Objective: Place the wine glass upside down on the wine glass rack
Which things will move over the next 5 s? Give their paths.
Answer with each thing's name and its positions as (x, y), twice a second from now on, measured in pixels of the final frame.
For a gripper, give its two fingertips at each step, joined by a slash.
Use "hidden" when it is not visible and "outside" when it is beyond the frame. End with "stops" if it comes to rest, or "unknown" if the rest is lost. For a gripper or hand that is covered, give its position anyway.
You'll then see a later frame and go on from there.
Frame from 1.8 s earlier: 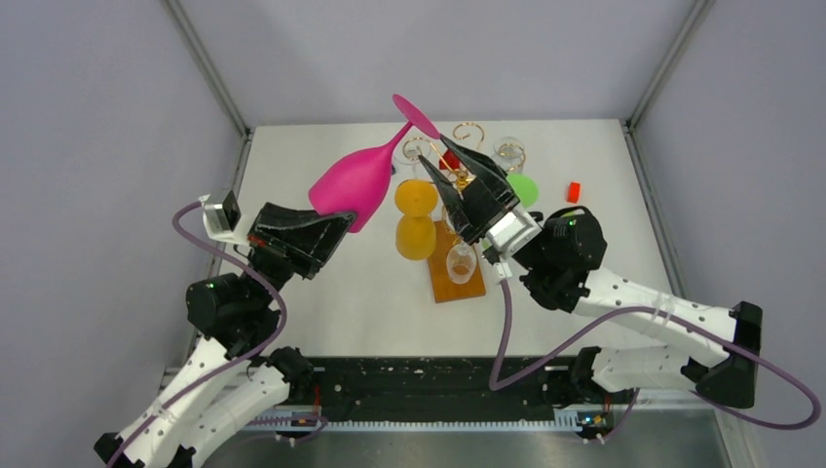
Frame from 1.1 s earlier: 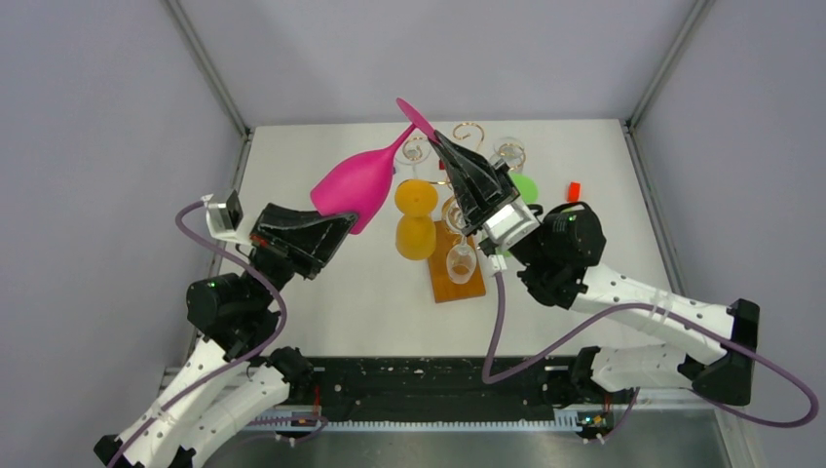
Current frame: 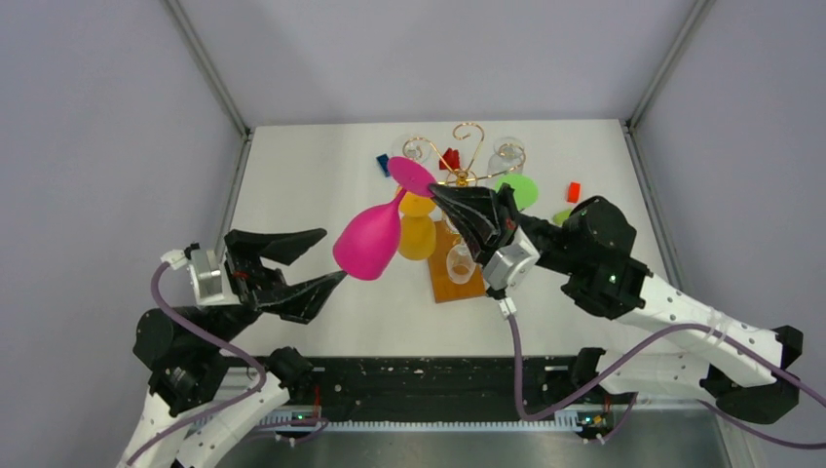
pink wine glass: (378, 228) (364, 265) (356, 277) (357, 280) (360, 277) (356, 277) (346, 266) (334, 253) (337, 248) (331, 214) (319, 167)
robot's left gripper: (327, 229)/(346, 266) (352, 234)/(365, 265) (360, 239)/(368, 261) (370, 245)/(374, 259) (373, 247)/(374, 249) (372, 244)/(373, 246) (362, 239)/(363, 241) (347, 225)/(349, 228) (349, 221)/(350, 224) (339, 191)/(341, 192) (298, 139)/(300, 140)
robot's right gripper: (428, 190)/(428, 190) (390, 228)/(390, 228) (386, 240)/(386, 240) (378, 246)/(378, 246) (379, 244)/(379, 244) (383, 244)/(383, 244) (395, 250)/(402, 219) (433, 128)/(459, 94) (640, 144)/(647, 159) (626, 180)/(632, 190) (615, 190)/(624, 200)

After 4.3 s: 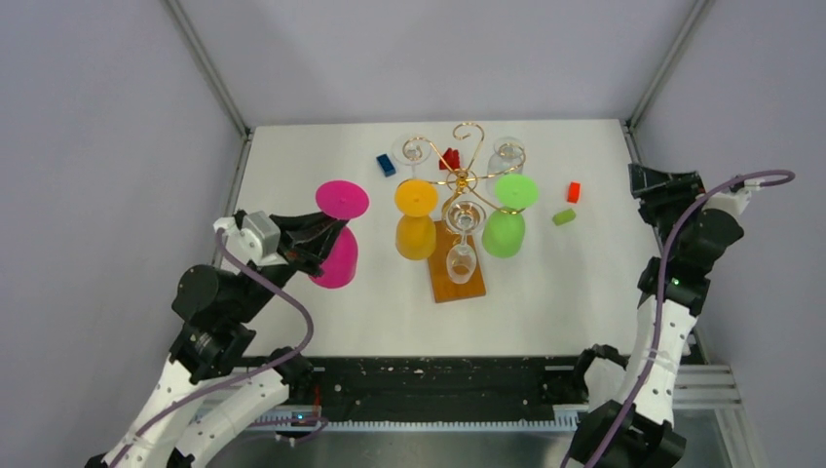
pink wine glass: (337, 237) (325, 190) (312, 143) (345, 129) (379, 133) (398, 136) (413, 141) (416, 141) (420, 140) (393, 127) (376, 123)
robot's left gripper: (348, 206)/(350, 208) (306, 157)/(308, 158) (314, 111)/(315, 112) (356, 100)/(357, 102) (391, 112)/(392, 114) (411, 115)/(412, 116) (426, 123)/(427, 124) (430, 123)/(430, 125) (437, 122)/(437, 123) (411, 103)/(411, 104) (381, 103)/(381, 105)
robot's right gripper: (634, 165)/(641, 179) (617, 191)/(625, 201) (612, 192)/(621, 201) (609, 192)/(618, 201) (604, 194)/(614, 202) (603, 195)/(614, 203) (602, 195)/(613, 203) (601, 194)/(612, 202) (601, 195)/(612, 203) (606, 185)/(616, 194) (596, 135)/(608, 142)

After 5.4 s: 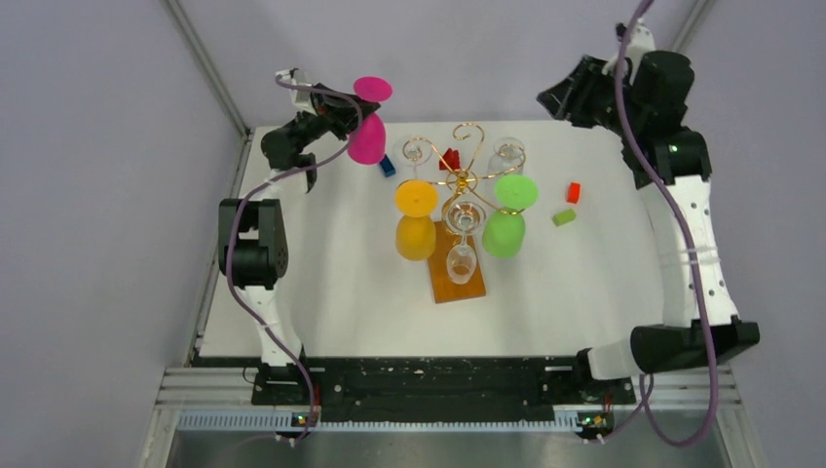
pink wine glass: (368, 124) (368, 124) (368, 124) (368, 124) (368, 124) (355, 122) (350, 122) (336, 119) stops
gold wine glass rack with wooden base: (460, 220) (460, 220) (459, 220) (459, 221) (458, 222) (451, 231) (441, 237) (437, 240) stops
orange wine glass: (416, 221) (416, 221) (416, 222) (416, 223) (417, 225) (416, 243) (413, 255) stops
green wine glass: (508, 216) (508, 216) (508, 216) (508, 216) (508, 216) (505, 215) (492, 211) (486, 208) stops
clear slim glass: (413, 171) (413, 171) (413, 171) (412, 173) (412, 174) (398, 194) (385, 214) (379, 223) stops
clear wine glass: (503, 165) (503, 165) (503, 165) (502, 165) (501, 165) (486, 165) (463, 164) (452, 164) stops
robot's left gripper: (377, 99)/(377, 101) (377, 99)/(377, 101) (377, 99)/(377, 101) (377, 100)/(377, 101) (377, 100)/(378, 102) (364, 97)/(364, 99) (357, 96)/(357, 97) (341, 93)/(342, 95) stops
robot's right gripper: (540, 96)/(554, 98) (479, 117)/(493, 114) (474, 127)/(484, 124) (468, 131)/(475, 128) (469, 130)/(470, 130) (440, 139)/(440, 139) (415, 145)/(416, 145) (400, 150)/(401, 150) (393, 159)/(398, 145) (395, 158)/(403, 138) (396, 159)/(404, 139)

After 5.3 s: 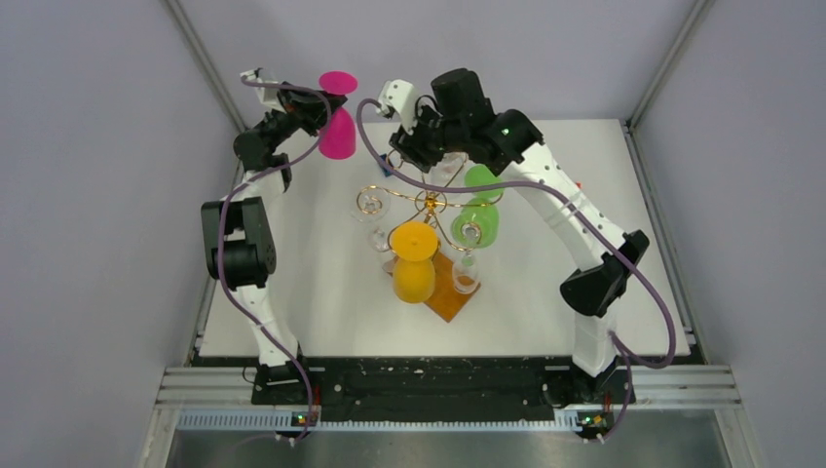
pink wine glass: (337, 119) (338, 120) (339, 122) (341, 146) (358, 174) (366, 184) (371, 186) (377, 185) (382, 185) (386, 186) (392, 190)
robot's left gripper: (343, 93)/(344, 95) (345, 94)/(346, 95) (345, 94)/(345, 95) (349, 119)/(350, 121) (370, 153)/(371, 154) (381, 166)/(381, 167) (387, 169)/(387, 171) (391, 166)/(392, 168) (397, 168)/(398, 170) (401, 172)/(402, 174) (405, 175)/(405, 177)
robot's right gripper: (401, 159)/(409, 141) (409, 168)/(416, 152) (411, 154)/(423, 132) (456, 145)/(474, 122) (475, 154)/(495, 131) (476, 157)/(496, 134) (475, 159)/(495, 137) (475, 161)/(494, 139) (475, 163)/(494, 140) (472, 167)/(491, 145) (471, 168)/(490, 145)

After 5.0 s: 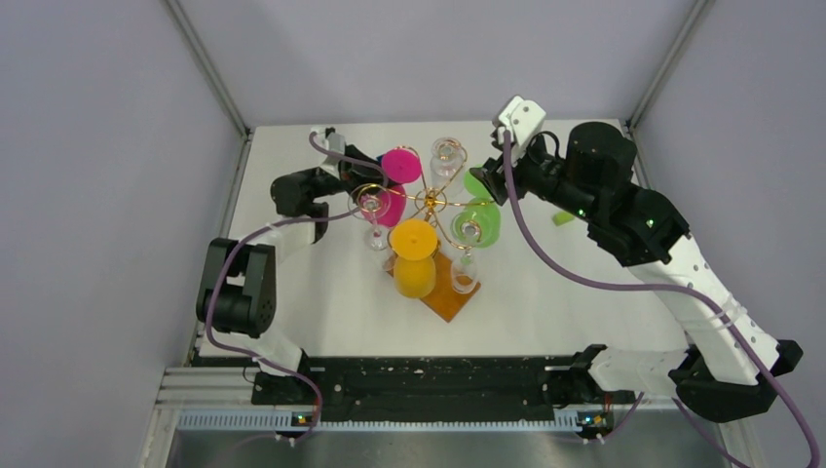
orange wine glass: (414, 259) (417, 256) (417, 257) (417, 257) (417, 256) (414, 255) (411, 254) (407, 254) (403, 252) (397, 250) (394, 252)
clear wine glass: (466, 255) (469, 252) (469, 252) (469, 252) (469, 252) (466, 253) (463, 254) (460, 254) (455, 255) (450, 256) (447, 257)
robot's left gripper: (406, 175)/(406, 177) (409, 170)/(409, 172) (410, 170)/(410, 172) (410, 170)/(410, 172) (410, 170)/(410, 172) (410, 170)/(410, 172) (410, 170)/(410, 172) (414, 164)/(414, 165) (415, 161)/(415, 162) (414, 158)/(414, 160) (406, 152)/(407, 153)
robot's right gripper: (471, 168)/(490, 145) (469, 170)/(487, 147) (452, 180)/(466, 160) (433, 187)/(449, 166) (423, 189)/(443, 171) (424, 198)/(436, 186) (427, 195)/(431, 191) (425, 194)/(430, 190) (423, 196)/(427, 192) (419, 195)/(423, 191) (415, 201)/(419, 197)

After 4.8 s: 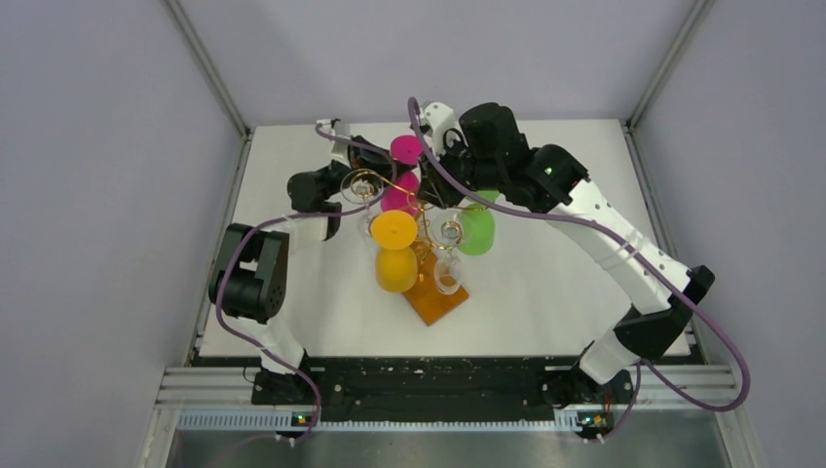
pink wine glass: (401, 177) (397, 176) (392, 176) (391, 182) (390, 185) (395, 185) (392, 189) (387, 192) stops
orange wine glass: (395, 251) (393, 254) (391, 257) (391, 257) (391, 257) (391, 257) (392, 263) (395, 270) stops
clear slim glass: (365, 212) (363, 215) (361, 218) (361, 219) (361, 219) (361, 219) (360, 225) (358, 234) stops
robot's left gripper: (413, 158)/(414, 160) (406, 151)/(407, 153) (401, 154)/(401, 156) (401, 161)/(401, 163) (401, 165)/(401, 167) (400, 166)/(402, 172) (396, 159)/(402, 176) (390, 150)/(400, 180) (384, 149)/(392, 181) (368, 147)/(377, 178) (319, 138)/(337, 167)

